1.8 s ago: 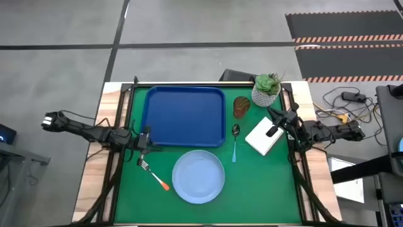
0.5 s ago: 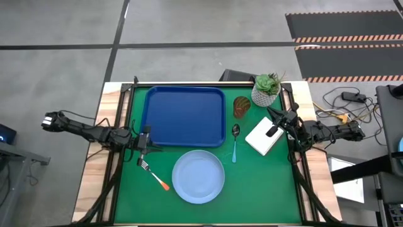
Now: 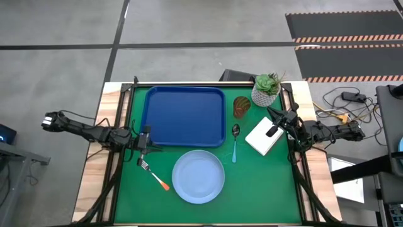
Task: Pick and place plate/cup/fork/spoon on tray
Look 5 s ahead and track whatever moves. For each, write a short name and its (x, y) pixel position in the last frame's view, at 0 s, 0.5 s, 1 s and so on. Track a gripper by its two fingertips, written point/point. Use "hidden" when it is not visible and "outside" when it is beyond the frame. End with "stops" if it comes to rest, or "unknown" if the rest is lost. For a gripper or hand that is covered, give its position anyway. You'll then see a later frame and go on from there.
robot's left gripper: (162, 150)/(162, 151) (162, 149)/(162, 150) (155, 137)/(155, 138) (146, 130)/(145, 131) (145, 117)/(145, 117) stops
robot's right gripper: (266, 109)/(266, 109) (266, 109)/(266, 109) (260, 118)/(260, 118) (259, 119)/(259, 119) (256, 113)/(256, 113) (246, 106)/(246, 106) (238, 101)/(238, 101) (234, 105)/(235, 104) (231, 109)/(235, 105) stops

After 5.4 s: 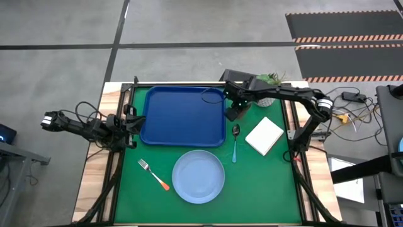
red translucent cup: (241, 107) hidden (216, 97) (215, 96) stops
robot's left gripper: (147, 118)/(147, 118) (147, 117)/(147, 118) (147, 117)/(147, 117) (147, 117)/(147, 117) (147, 117)/(147, 117) (146, 116)/(146, 117) (145, 115)/(145, 116) (153, 120)/(153, 121) (182, 132)/(182, 133) (187, 151)/(187, 152) (179, 163)/(179, 164)
robot's right gripper: (235, 108)/(235, 108) (226, 101)/(226, 101) (210, 100)/(210, 100) (207, 99)/(207, 99) (207, 100)/(208, 98) (208, 97)/(210, 93) (205, 121)/(206, 117) (218, 142)/(219, 138) (237, 134)/(237, 132) (244, 132)/(244, 129) (243, 133)/(243, 130)

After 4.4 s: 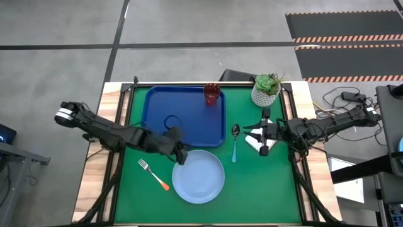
light blue plate: (198, 177) (198, 177) (198, 177) (198, 177) (198, 177) (200, 171) (201, 163) (199, 151) (182, 121) (176, 116) (173, 117)
robot's left gripper: (191, 147)/(191, 147) (179, 163)/(179, 164) (179, 161)/(181, 163) (181, 159)/(185, 162) (180, 157)/(184, 160) (182, 158)/(183, 159) (183, 157)/(184, 157) (179, 133)/(179, 133) (160, 109)/(160, 109) (155, 108)/(155, 108) (151, 110)/(151, 110)

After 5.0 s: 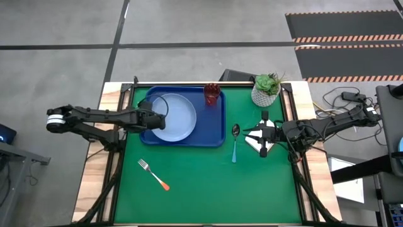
robot's left gripper: (151, 110)/(151, 110) (150, 112)/(150, 112) (149, 113)/(152, 114) (173, 120)/(176, 121) (185, 134)/(187, 136) (175, 174)/(176, 174) (155, 182)/(158, 182) (150, 174)/(155, 173) (149, 173)/(154, 173) (150, 174)/(153, 173) (153, 173)/(153, 173)

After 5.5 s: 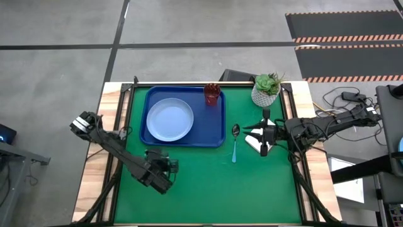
fork with orange handle: hidden (198, 144) (204, 128) (205, 119) (203, 119) (200, 122) stops
robot's left gripper: (167, 163)/(167, 163) (194, 140)/(194, 140) (208, 115)/(208, 115) (208, 110)/(208, 110) (204, 112)/(204, 112) (201, 114)/(202, 114) (201, 113)/(202, 114) (207, 116)/(208, 117) (203, 129)/(204, 131) (188, 127)/(188, 129) (182, 127)/(182, 129)
robot's right gripper: (244, 131)/(244, 129) (251, 127)/(252, 124) (257, 125)/(257, 122) (257, 125)/(257, 122) (257, 125)/(257, 122) (257, 125)/(257, 122) (257, 125)/(257, 122) (255, 126)/(255, 124) (243, 131)/(243, 129) (231, 133)/(232, 132) (235, 140)/(237, 139)

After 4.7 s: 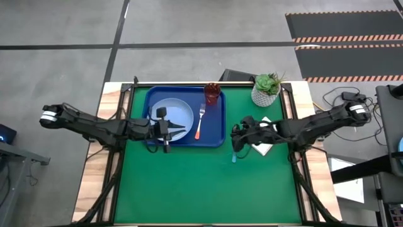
spoon with blue handle: (235, 143) (235, 143) (235, 143) (235, 143) (236, 143) (236, 141) (225, 135) (209, 125) stops
robot's right gripper: (229, 135)/(231, 134) (235, 144)/(236, 144) (234, 142)/(237, 140) (230, 142)/(235, 140) (232, 142)/(233, 142) (232, 141)/(232, 141) (223, 132)/(223, 132) (207, 123)/(207, 123) (208, 120)/(208, 120) (209, 120)/(210, 120) (209, 119)/(212, 119)

